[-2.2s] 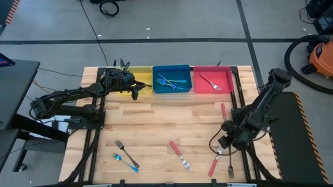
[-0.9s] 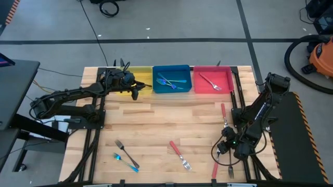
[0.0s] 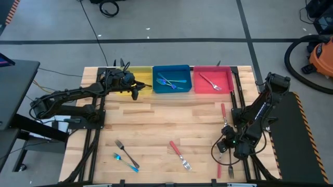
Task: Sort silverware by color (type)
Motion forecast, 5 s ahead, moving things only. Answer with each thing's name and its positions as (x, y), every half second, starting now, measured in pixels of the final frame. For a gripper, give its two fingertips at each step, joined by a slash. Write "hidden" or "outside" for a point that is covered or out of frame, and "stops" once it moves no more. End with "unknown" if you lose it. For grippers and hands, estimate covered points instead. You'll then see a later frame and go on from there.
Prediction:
pink-handled fork: (220, 163) (210, 148) (207, 116) (205, 88) (207, 75) (209, 79) (209, 83) (209, 86) stops
robot's left gripper: (144, 84)/(145, 86) (144, 84)/(145, 86) (144, 84)/(145, 86) (144, 84)/(145, 86) (144, 84)/(145, 86) (144, 84)/(145, 86) (144, 84)/(145, 86) (144, 84)/(145, 86) (144, 85)/(145, 87) (144, 86)/(145, 89) (148, 97)/(148, 100)
robot's right gripper: (219, 144)/(219, 144) (213, 131)/(213, 131) (207, 104)/(208, 104) (214, 76)/(214, 76) (221, 64)/(222, 64) (219, 70)/(219, 70) (220, 75)/(221, 76) (220, 79)/(222, 80) (219, 80)/(222, 81) (214, 78)/(218, 78) (204, 74)/(206, 73)

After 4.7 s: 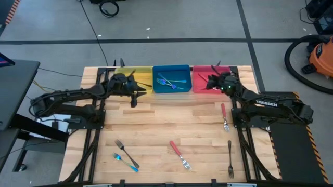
robot's left gripper: (146, 91)/(147, 93) (146, 106)/(146, 109) (132, 125)/(133, 127) (122, 136)/(123, 138) (114, 140)/(117, 141) (112, 136)/(114, 137) (117, 138)/(120, 139) (112, 138)/(114, 139) (114, 140)/(116, 141) (117, 140)/(119, 141) (118, 139)/(120, 140)
robot's right gripper: (208, 76)/(212, 75) (203, 75)/(205, 73) (201, 78)/(203, 76) (199, 80)/(201, 78) (199, 79)/(201, 76) (199, 79)/(201, 76) (198, 82)/(199, 79) stops

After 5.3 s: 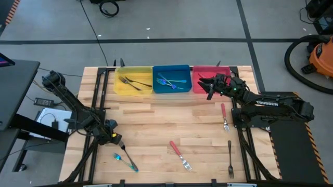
dark metal fork: (127, 155) (127, 155) (129, 155) (131, 154) (132, 156) (132, 156) (133, 157) (133, 157) (134, 156) (137, 147) (142, 133)
robot's left gripper: (118, 141)/(119, 142) (117, 140)/(119, 141) (118, 140)/(118, 140) (122, 139)/(122, 139) (122, 141)/(122, 141) (121, 140)/(122, 140) (124, 141)/(126, 142) (126, 143)/(127, 144) (131, 139)/(131, 139) (134, 132)/(134, 132) (136, 118)/(136, 118)

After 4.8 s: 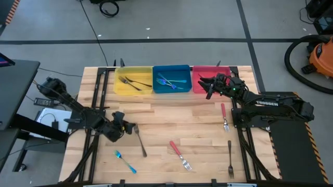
dark metal fork: (140, 140) (143, 123) (146, 105) (148, 87) (141, 81) (133, 74) (134, 82) stops
robot's left gripper: (135, 124)/(135, 124) (138, 108)/(138, 108) (140, 91)/(140, 91) (137, 78)/(137, 78) (131, 69)/(131, 69) (121, 67)/(121, 67) (123, 72)/(123, 72) (124, 75)/(124, 75) (124, 77)/(126, 77) (124, 75)/(126, 75) (127, 74)/(129, 74)
robot's right gripper: (198, 81)/(200, 78) (198, 81)/(200, 78) (199, 79)/(201, 75) (204, 72)/(206, 68) stops

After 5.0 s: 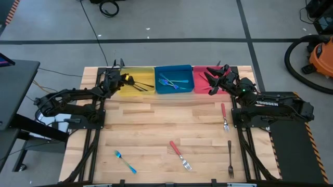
robot's left gripper: (127, 74)/(129, 74) (144, 81)/(145, 82) (150, 95)/(151, 97) (160, 100)/(161, 102) (149, 113)/(149, 115) (130, 120)/(131, 122) (121, 131)/(122, 133) (114, 142)/(115, 144) (111, 146)/(113, 148) (111, 148)/(113, 149) (112, 150)/(114, 152)
robot's right gripper: (204, 72)/(207, 68) (203, 73)/(206, 69) (203, 73)/(206, 69) (202, 75)/(204, 71) (198, 93)/(198, 87) (200, 103)/(198, 98) (200, 107)/(198, 102) (196, 107)/(195, 102) (193, 109)/(191, 104) (192, 115)/(190, 110) (186, 120)/(184, 115)

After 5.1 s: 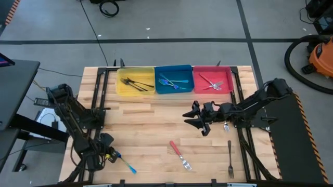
iridescent blue fork: (125, 162) (134, 172) (134, 172) (134, 172) (134, 172) (134, 172) (135, 172) (135, 173) (136, 173) (145, 162) (151, 153)
robot's left gripper: (113, 150)/(115, 152) (115, 155)/(117, 156) (117, 159)/(119, 160) (122, 160)/(123, 161) (122, 160)/(123, 161) (120, 160)/(121, 161) (122, 162)/(123, 163) (122, 163)/(124, 165) (124, 164)/(124, 164) (132, 159)/(132, 159) (141, 143)/(141, 143)

